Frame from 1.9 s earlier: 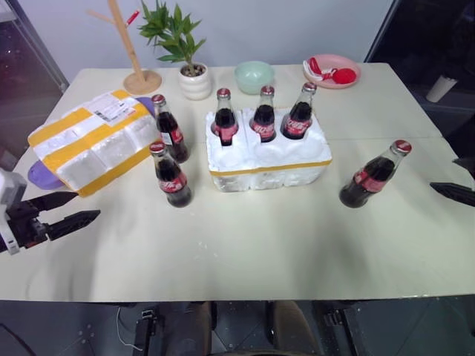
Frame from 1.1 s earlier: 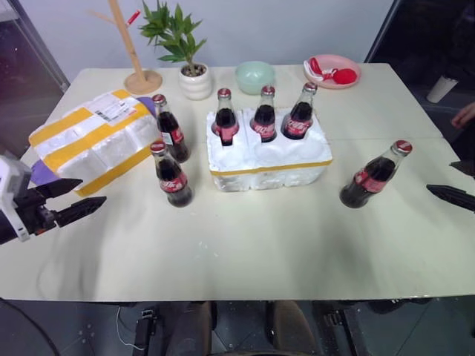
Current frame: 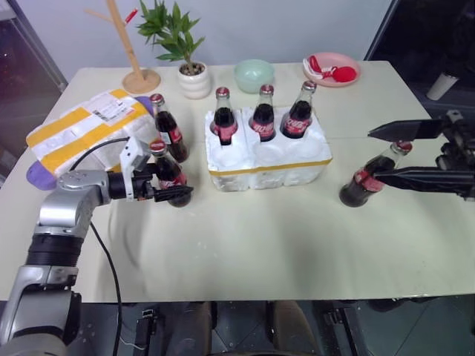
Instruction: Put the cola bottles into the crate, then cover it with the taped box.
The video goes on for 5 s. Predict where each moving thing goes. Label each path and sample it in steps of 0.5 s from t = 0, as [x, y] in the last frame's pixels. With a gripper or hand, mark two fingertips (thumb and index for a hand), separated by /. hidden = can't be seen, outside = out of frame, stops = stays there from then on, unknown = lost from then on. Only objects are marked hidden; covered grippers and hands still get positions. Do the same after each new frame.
glass cola bottle: [172, 177] [166, 177] [252, 109] [272, 133] [274, 138] stops
glass cola bottle: [171, 131] [171, 131] [171, 131] [171, 131] [171, 131] [171, 131] [171, 131] [181, 125] [219, 111] [221, 113] [226, 139]
left gripper: [178, 168]/[194, 189] [178, 171]/[189, 189] [266, 108]/[278, 127] [281, 125]/[291, 149] [216, 107]/[232, 138] [163, 122]/[186, 141] [169, 126]/[191, 137] [181, 127]/[202, 138] [229, 118]/[244, 134] [231, 120]/[243, 138] [231, 127]/[243, 152]
right gripper: [367, 134]/[373, 176] [369, 122]/[371, 160] [379, 116]/[373, 152] [380, 117]/[370, 150] [374, 121]/[362, 156] [365, 118]/[354, 153] [366, 114]/[355, 151] [369, 115]/[356, 150] [374, 121]/[360, 154] [377, 124]/[361, 156] [380, 122]/[363, 152]

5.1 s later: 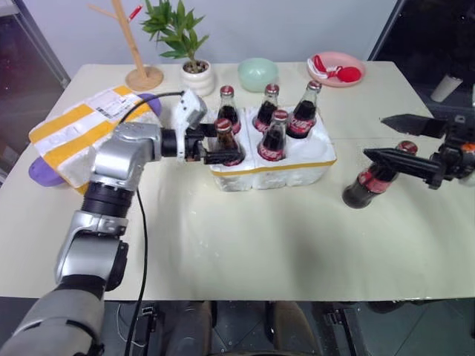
glass cola bottle: [373, 176] [373, 176] [373, 176] [373, 176] [358, 91] [312, 130] [304, 134] [313, 136] stops
white foam box with yellow tape: [97, 141] [97, 141] [97, 141] [97, 141] [97, 141] [97, 141] [97, 141] [97, 141] [98, 139] [92, 125] [194, 22]
left gripper: [232, 129]/[243, 155] [243, 143]/[240, 182] [263, 149]/[266, 187] [259, 144]/[263, 180] [246, 136]/[254, 171] [237, 131]/[247, 165] [127, 140]/[154, 172] [36, 177]/[61, 202] [52, 160]/[70, 182] [53, 151]/[65, 169] [119, 53]/[131, 77]
right gripper: [380, 121]/[363, 151] [428, 189]/[399, 208] [394, 179]/[362, 188] [376, 170]/[349, 175] [349, 93]/[324, 103] [309, 130]/[287, 147] [389, 95]/[367, 123] [393, 100]/[384, 135] [409, 84]/[395, 120] [421, 81]/[405, 113] [417, 100]/[397, 133]

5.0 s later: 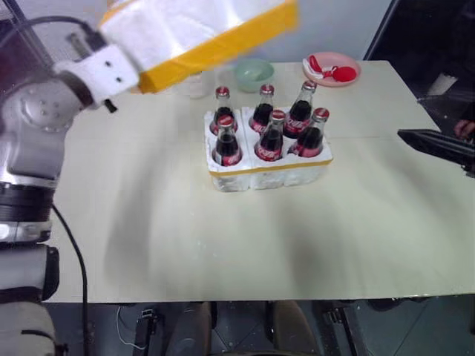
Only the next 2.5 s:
white foam box with yellow tape: [194, 22] [275, 56] [277, 80] [275, 111] [272, 116] [272, 116]
left gripper: [119, 53]/[131, 77] [187, 76]/[191, 99] [189, 82]/[189, 105] [194, 100]/[195, 123] [163, 102]/[169, 143] [136, 113]/[144, 141]
right gripper: [417, 100]/[397, 133] [419, 103]/[397, 132] [423, 93]/[399, 122] [408, 98]/[387, 125] [403, 109]/[385, 140] [405, 124]/[389, 154]
human hand: [462, 136]/[456, 132] [469, 144]/[464, 139] [466, 136]/[460, 133] [464, 136]/[459, 133] outside [469, 123]/[463, 122]

